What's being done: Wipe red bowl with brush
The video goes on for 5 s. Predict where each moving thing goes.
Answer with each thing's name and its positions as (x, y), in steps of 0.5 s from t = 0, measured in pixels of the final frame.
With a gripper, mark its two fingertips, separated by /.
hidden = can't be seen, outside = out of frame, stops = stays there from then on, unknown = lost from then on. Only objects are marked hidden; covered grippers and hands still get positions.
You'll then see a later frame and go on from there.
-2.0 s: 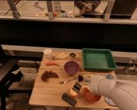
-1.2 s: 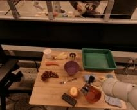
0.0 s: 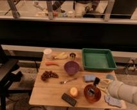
black-handled brush: (93, 87) (93, 87) (92, 87) (90, 86) (90, 88) (91, 89) (93, 91) (95, 90) (93, 87) (92, 87) (91, 89)
robot's right gripper: (99, 82)/(100, 80) (99, 82)/(99, 80) (98, 81)/(99, 80) (96, 80)/(96, 79) (95, 82)/(96, 80) (97, 83)/(98, 82) (99, 85)/(100, 83) (101, 84)/(102, 83) (99, 79)/(99, 78) (95, 78)/(95, 77) (95, 83)/(96, 82)

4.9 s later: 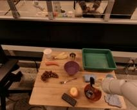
black-handled brush: (90, 89) (93, 90) (94, 88) (92, 85) (91, 88) (92, 89) (94, 88) (93, 86) (89, 86) (89, 86) (89, 84)
robot's right gripper: (95, 82)/(95, 81) (98, 84)/(98, 83) (99, 82)/(99, 80) (95, 79)/(96, 77) (94, 81)/(94, 79) (97, 83)/(97, 82) (99, 82)/(99, 81) (95, 79)/(96, 78) (92, 80)/(93, 78) (92, 80)/(92, 79) (91, 78)/(91, 77)

